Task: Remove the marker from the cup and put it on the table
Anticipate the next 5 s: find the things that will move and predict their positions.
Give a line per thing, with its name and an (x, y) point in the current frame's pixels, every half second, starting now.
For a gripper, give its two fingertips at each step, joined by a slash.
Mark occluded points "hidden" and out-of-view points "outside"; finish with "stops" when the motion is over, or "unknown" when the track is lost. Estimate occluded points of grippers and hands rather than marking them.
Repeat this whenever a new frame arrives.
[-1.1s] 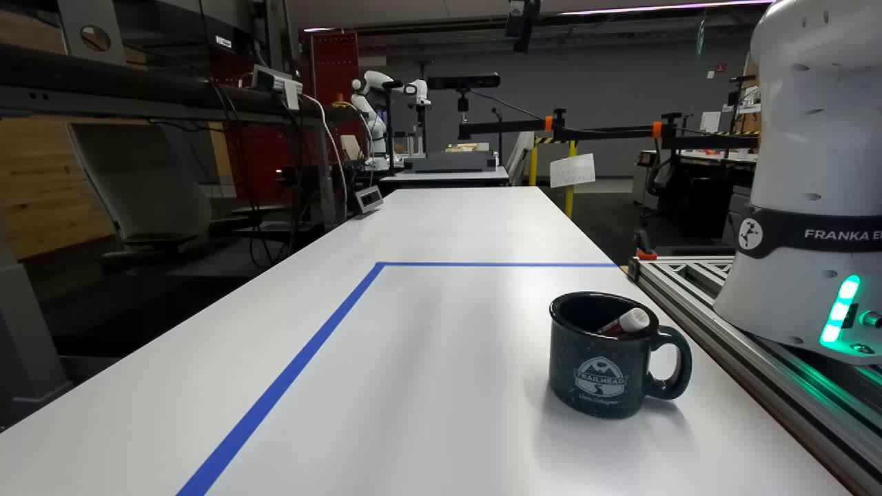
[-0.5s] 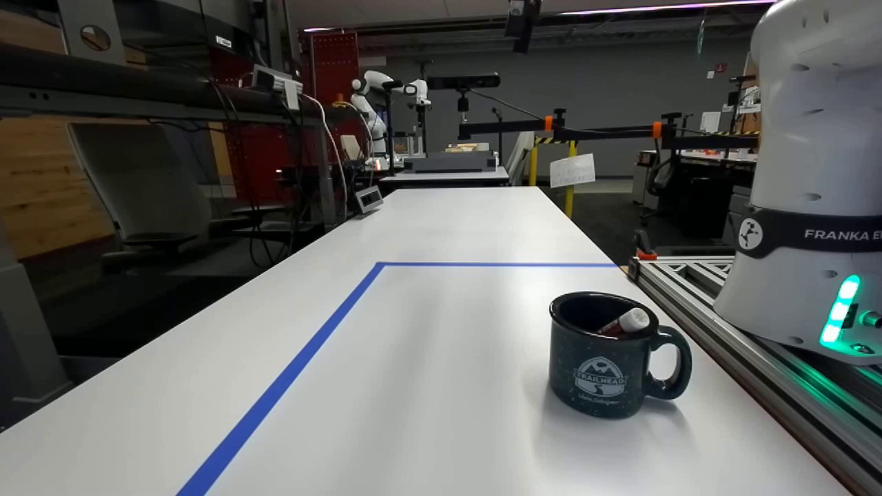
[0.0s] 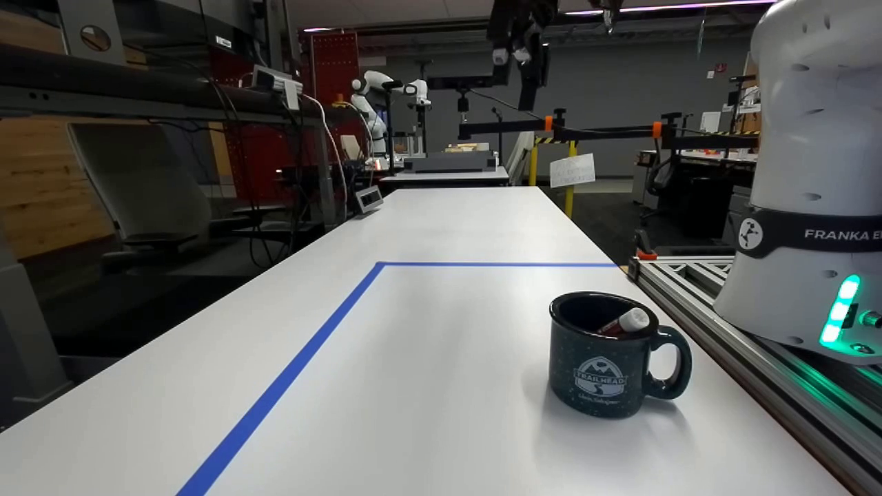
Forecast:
gripper: (524, 113)/(500, 90) (503, 162)/(456, 135) (524, 207)/(462, 186) (531, 215)/(470, 198) (539, 219)/(477, 204) (571, 241)/(512, 234) (590, 270)/(542, 273) (604, 294)/(573, 301) (609, 306)/(592, 311) (625, 307)/(605, 314) (634, 313)/(617, 321)

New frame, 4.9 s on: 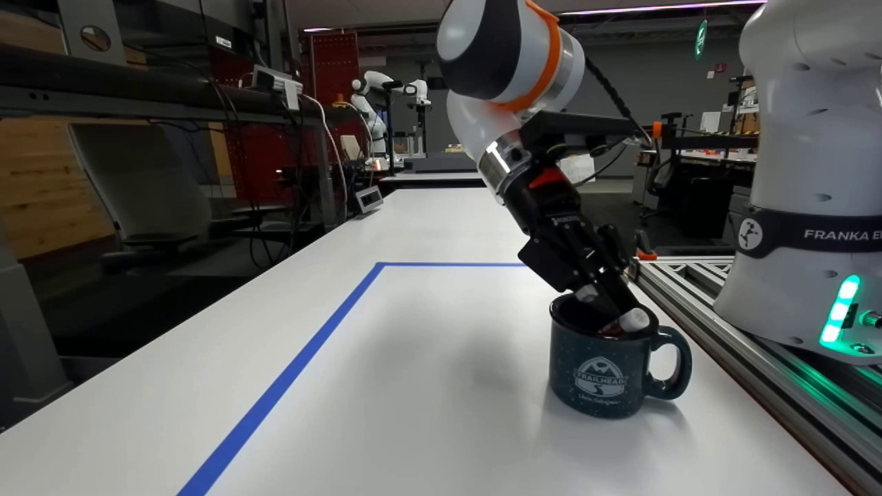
red and white marker: (605, 343) (609, 340) (602, 325) (576, 271) (513, 241) (479, 244) (488, 291) (496, 315) stops
dark green mug: (613, 354) (613, 354) (606, 353) (579, 348) stops
gripper: (633, 312)/(615, 320) (641, 323)/(625, 330) (640, 313)/(630, 318) (610, 260)/(600, 260) (540, 239)/(528, 239) (493, 247)/(480, 247) (500, 299)/(488, 301) (511, 326)/(499, 329) (511, 313)/(475, 324) (493, 258)/(450, 278) (503, 198)/(484, 215)

